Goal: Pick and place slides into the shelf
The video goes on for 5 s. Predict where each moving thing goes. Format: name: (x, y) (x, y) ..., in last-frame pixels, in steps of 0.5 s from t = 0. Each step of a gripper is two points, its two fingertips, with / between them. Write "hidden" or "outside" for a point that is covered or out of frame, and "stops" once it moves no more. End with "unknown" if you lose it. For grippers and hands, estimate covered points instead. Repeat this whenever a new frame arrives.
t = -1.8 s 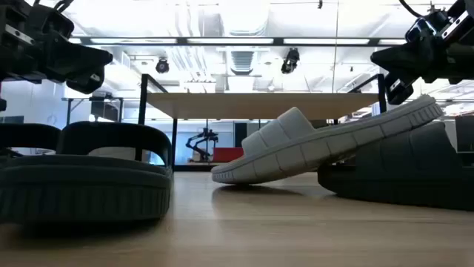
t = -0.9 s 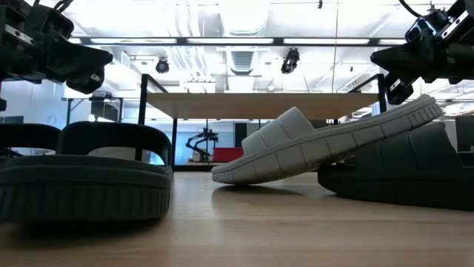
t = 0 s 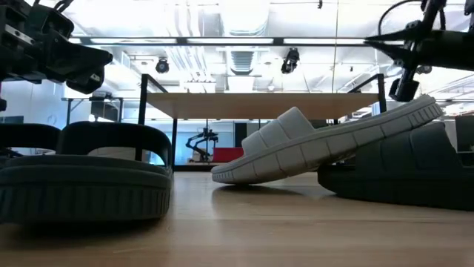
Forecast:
robot's right gripper: (361, 38)/(361, 38) outside outside outside outside outside outside outside outside outside outside

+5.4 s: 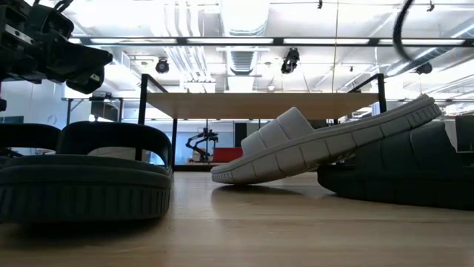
black slide sandal: hidden (426, 21) (335, 23) (336, 65) (338, 76) (340, 82) stops
robot's right gripper: outside outside (323, 22)/(323, 22) (312, 63)/(312, 63) (316, 82)/(316, 82) (320, 90)/(319, 84) (324, 83)/(323, 76) (344, 71)/(343, 72) (420, 2)/(442, 21) outside (404, 114)/(435, 140)

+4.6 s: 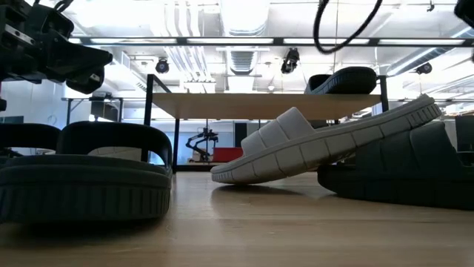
black slide sandal: (411, 169) (412, 168) (376, 104) (341, 39) (304, 4) (285, 27) (295, 63) (286, 72) (277, 82) stops
light grey slide sandal: (321, 143) (323, 144) (341, 145) (358, 146) (359, 170) stops
robot's left gripper: (109, 64)/(107, 64) (109, 65)/(107, 64) (109, 64)/(107, 64) (109, 65)/(107, 64) (109, 65)/(107, 64) (109, 65)/(107, 64) (109, 65)/(107, 64) (109, 65)/(107, 64) (109, 63)/(108, 62) outside outside
robot's right gripper: outside (394, 131)/(422, 152) (440, 140)/(442, 141) outside outside (255, 26)/(256, 26) (267, 61)/(269, 62) (268, 69)/(278, 73) (273, 73)/(284, 77) (253, 32)/(263, 39) (261, 2)/(268, 8)

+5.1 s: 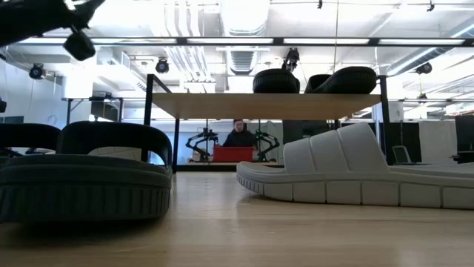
black slide sandal: (276, 82) (276, 82) (276, 82) (278, 83) (284, 82) (285, 82) (286, 82) (291, 82) stops
robot's left gripper: outside (188, 25)/(188, 24) (240, 63)/(240, 63) (252, 90)/(252, 90) (262, 81)/(262, 81) (248, 89)/(248, 89) (256, 99)/(256, 99) (252, 96)/(252, 96) (231, 55)/(231, 55) (248, 54)/(248, 54) (277, 62)/(277, 62)
robot's right gripper: outside outside outside outside outside outside outside outside (389, 40)/(389, 40) (384, 60)/(384, 60) (370, 75)/(370, 75)

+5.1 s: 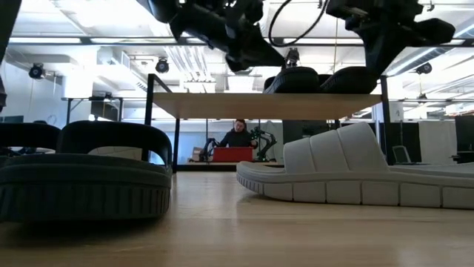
robot's left gripper: (282, 61)/(282, 61) (289, 75)/(289, 75) (269, 60)/(269, 60) (266, 95)/(266, 95) (188, 39)/(188, 39) (76, 0)/(76, 0) outside outside outside outside outside
robot's right gripper: (372, 79)/(372, 80) (362, 86)/(362, 86) (356, 45)/(356, 45) (362, 41)/(362, 41) (350, 31)/(350, 31) (277, 8)/(277, 9) outside/(247, 16) (159, 102)/(166, 98) (126, 128)/(138, 118) (119, 107)/(130, 100) (124, 136)/(135, 125)

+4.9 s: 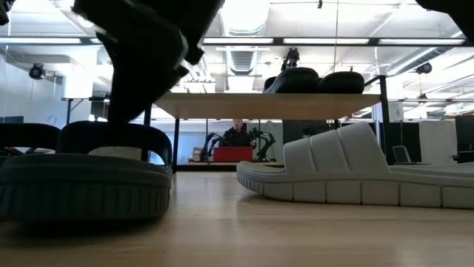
black slide sandal: (90, 175) (98, 160) (139, 98) (192, 45) (229, 55) (240, 79) stops
robot's left gripper: outside outside outside outside outside outside outside (4, 19)/(4, 19) outside (96, 72)/(96, 72) (50, 111)/(45, 117)
robot's right gripper: (119, 128)/(131, 119) (132, 152)/(140, 139) (166, 102)/(166, 101) outside (236, 65)/(236, 65) (243, 84)/(243, 84) (243, 88)/(245, 83) (243, 67)/(246, 61) outside outside outside

